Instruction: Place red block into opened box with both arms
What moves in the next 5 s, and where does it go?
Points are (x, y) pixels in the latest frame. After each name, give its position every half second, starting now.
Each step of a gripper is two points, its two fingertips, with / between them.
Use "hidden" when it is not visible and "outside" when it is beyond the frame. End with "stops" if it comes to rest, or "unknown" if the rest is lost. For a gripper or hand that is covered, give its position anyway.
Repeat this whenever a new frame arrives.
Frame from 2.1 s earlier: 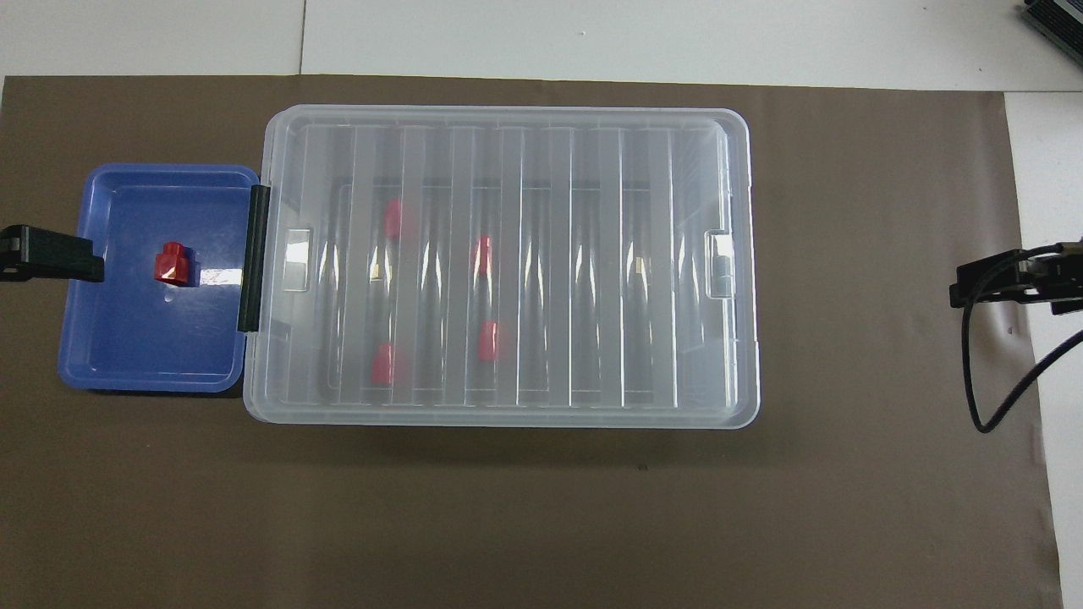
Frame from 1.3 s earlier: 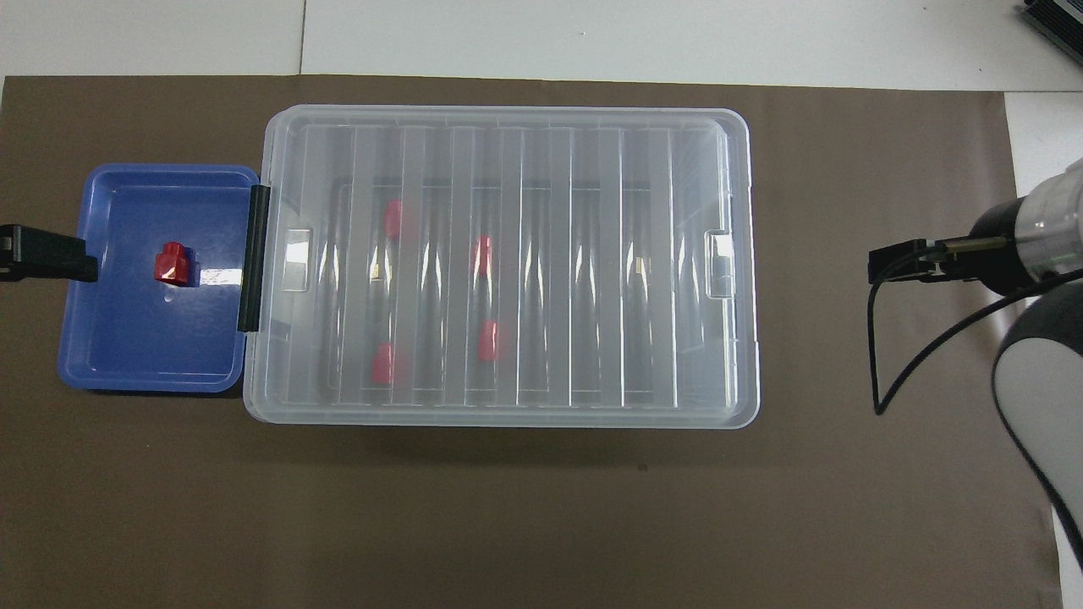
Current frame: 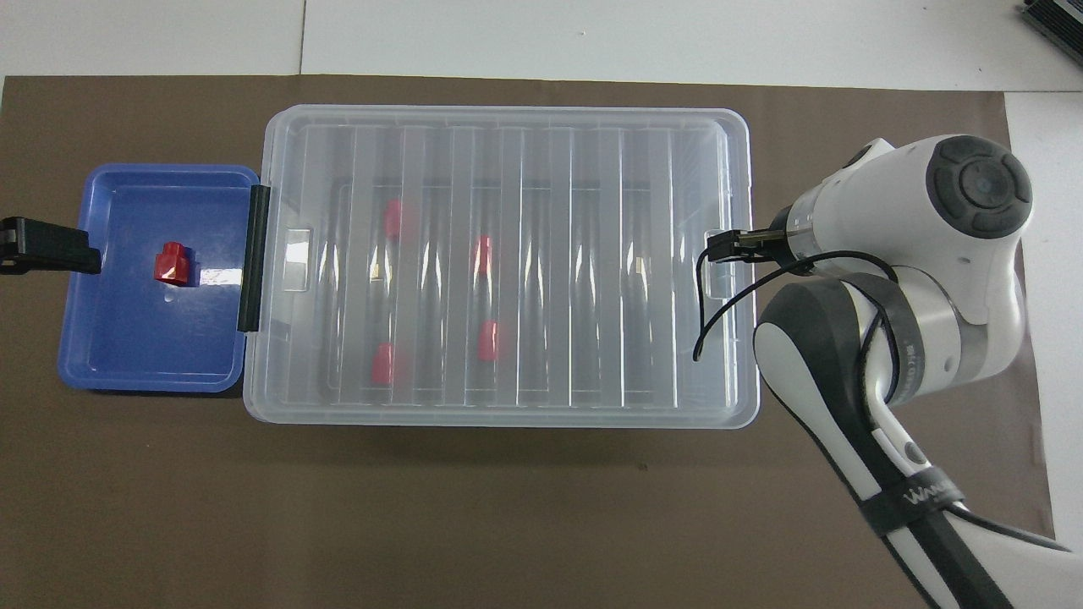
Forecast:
clear ribbed plastic lid: (504, 266) (507, 266) (546, 264) (581, 264) (610, 265) (633, 266) (652, 266) (666, 267) stops
robot's left gripper: (86, 259)/outside (85, 260)/outside (82, 263)/outside (83, 264)/outside (83, 264)/outside (84, 264)/outside (100, 252)/(3, 265) (123, 234)/(42, 249) (180, 249)/(116, 260) (191, 263)/(131, 271) (199, 262)/(141, 268)
robot's right gripper: (792, 252)/(723, 254) (818, 242)/(747, 248) (858, 236)/(784, 244) (888, 238)/(813, 243) (912, 240)/(836, 244) (939, 246)/(860, 248) (961, 248)/(880, 248) (989, 248)/(906, 248) (1000, 248)/(917, 249) (1002, 238)/(917, 239) (1012, 243)/(925, 235)

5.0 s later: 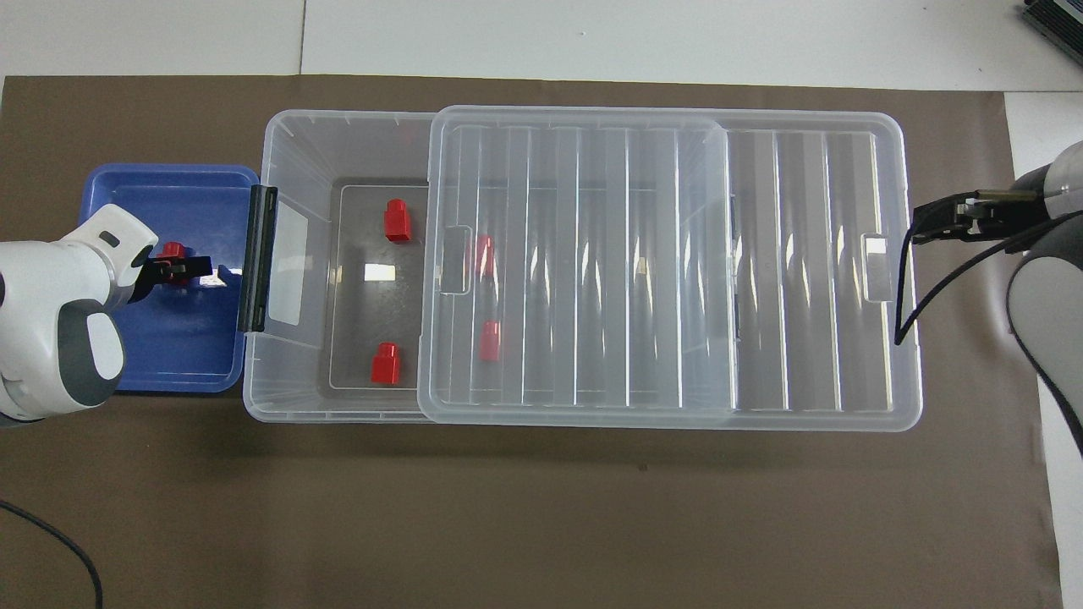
red block: (171, 264) (171, 264) (150, 253) (125, 236) (165, 218) (237, 192) (298, 208) (344, 226) (360, 236) (377, 255) (391, 271)
robot's left gripper: (199, 262)/(141, 268) (179, 264)/(156, 266) (172, 244)/(146, 247) (135, 225)/(104, 229) (174, 198)/(145, 214) (238, 164)/(215, 188) (331, 193)/(311, 212) (344, 203)/(326, 220) (360, 220)/(342, 235) (383, 237)/(364, 250) (394, 255)/(375, 265)
robot's right gripper: (1007, 241)/(920, 234) (1062, 294)/(966, 280) (1033, 300)/(939, 288) stops

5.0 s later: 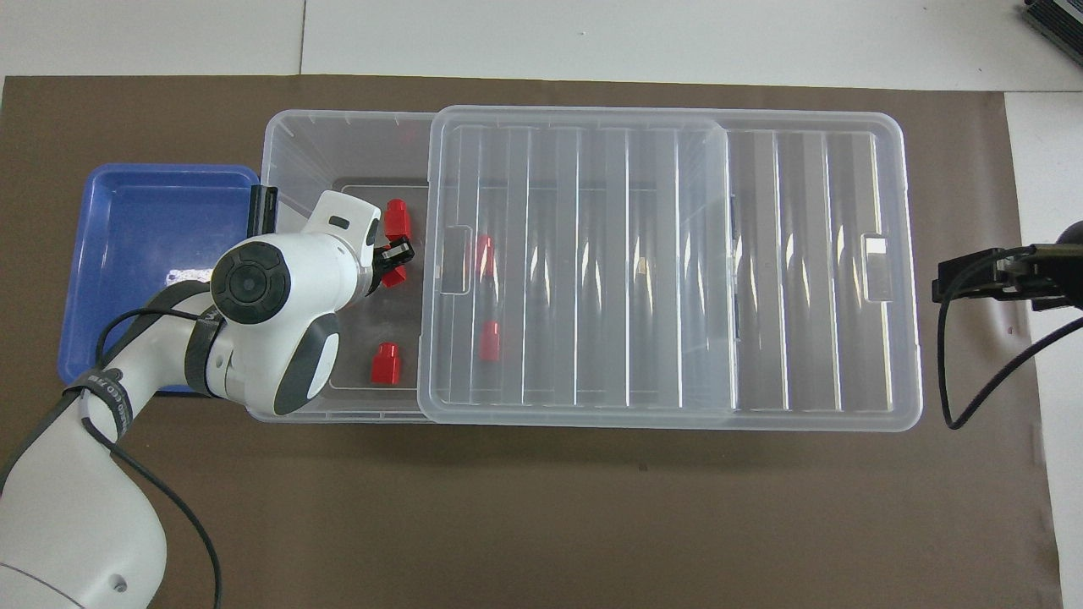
clear ribbed plastic lid: (668, 267) (668, 267) (668, 267) (668, 267) (668, 267) (668, 267) (668, 267) (668, 267) (668, 267) (652, 267) (614, 267)
robot's left gripper: (394, 255)/(375, 264) (400, 250)/(362, 269) (396, 243)/(343, 272) (383, 236)/(332, 281) (274, 204)/(215, 263) (169, 241)/(83, 276) (104, 279)/(8, 298) (127, 280)/(34, 299) (84, 276)/outside (123, 257)/(27, 272) (145, 269)/(46, 279)
robot's right gripper: (1035, 299)/(941, 291) (1035, 299)/(941, 291) (1035, 300)/(942, 292) (1035, 300)/(942, 292) (1031, 299)/(941, 293) (994, 298)/(962, 296) (1004, 264)/(1004, 264) (956, 238)/(955, 238) (918, 235)/(917, 235) (892, 232)/(892, 232) (850, 232)/(850, 232)

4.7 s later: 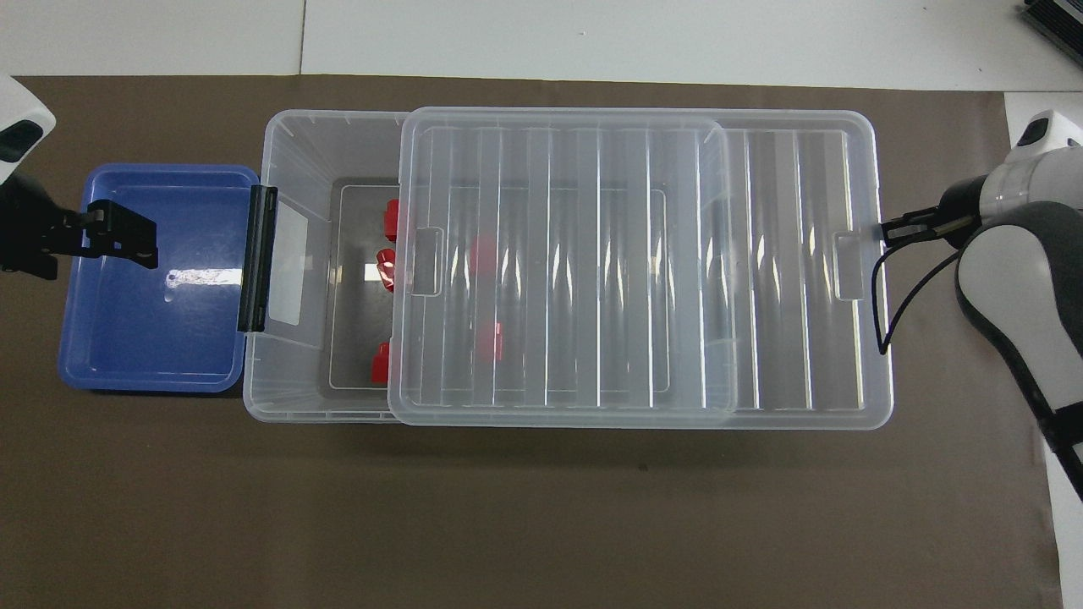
clear ribbed plastic lid: (640, 267) (590, 266) (552, 266) (534, 266) (529, 266) (514, 266) stops
robot's left gripper: (144, 257)/(48, 268) (143, 270)/(43, 279) (137, 270)/(35, 280) (126, 265)/(24, 276) (123, 263)/(21, 276) (124, 262)/(22, 275) (136, 251)/(41, 266) stops
robot's right gripper: (874, 232)/(874, 232) (827, 232)/(826, 232) (795, 230)/(795, 231) (778, 233)/(778, 233) (773, 233)/(773, 233) (761, 234)/(761, 234) (758, 234)/(758, 234) (768, 231)/(767, 231) (881, 234)/(842, 237) (1034, 290)/(937, 287) (1043, 296)/(949, 289)

